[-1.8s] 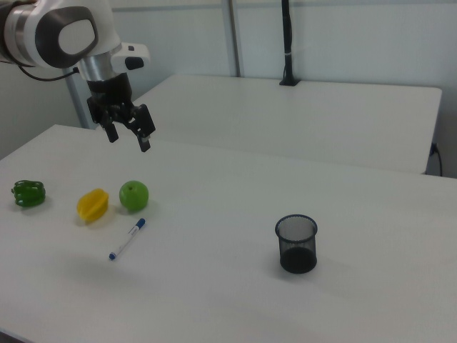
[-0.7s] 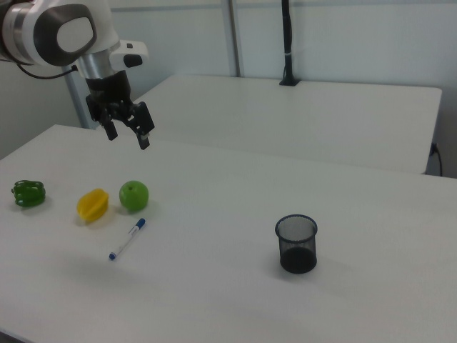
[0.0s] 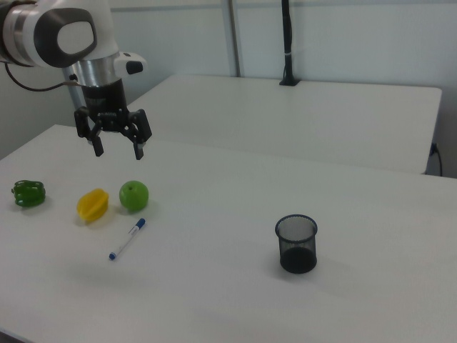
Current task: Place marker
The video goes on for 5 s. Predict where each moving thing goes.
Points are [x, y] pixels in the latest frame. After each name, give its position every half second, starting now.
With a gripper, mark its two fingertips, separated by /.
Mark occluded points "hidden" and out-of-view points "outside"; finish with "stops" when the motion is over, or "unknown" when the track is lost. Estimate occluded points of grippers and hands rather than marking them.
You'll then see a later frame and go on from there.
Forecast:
white marker with blue cap: [127, 239] [127, 239] [127, 239] [127, 239] [127, 239] [126, 231] [124, 210] [125, 180] [130, 142] [183, 149] [243, 161]
gripper: [138, 158]/[102, 155] [135, 174]/[100, 170] [133, 202]/[103, 196] [136, 222]/[109, 215] [138, 238]/[121, 234] [132, 236]/[128, 235] [131, 221]/[126, 220] [127, 172]/[122, 170] [136, 138]/[131, 136] [187, 125]/[181, 123] [253, 143]/[247, 142]

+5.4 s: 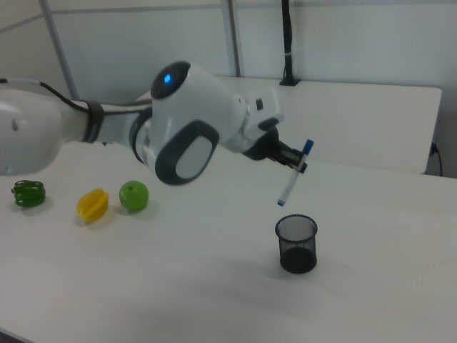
white marker with blue cap: [296, 173] [307, 190] [306, 203] [297, 211] [299, 223] [300, 235] stops
gripper: [302, 167]/[297, 165] [317, 187]/[312, 185] [313, 198]/[309, 196] [302, 207]/[298, 204] [304, 214]/[299, 211] [310, 218]/[290, 206] [309, 209]/[282, 193] [261, 168]/[236, 145] [186, 134]/[164, 111] [135, 132]/[111, 119] [136, 139]/[106, 131]

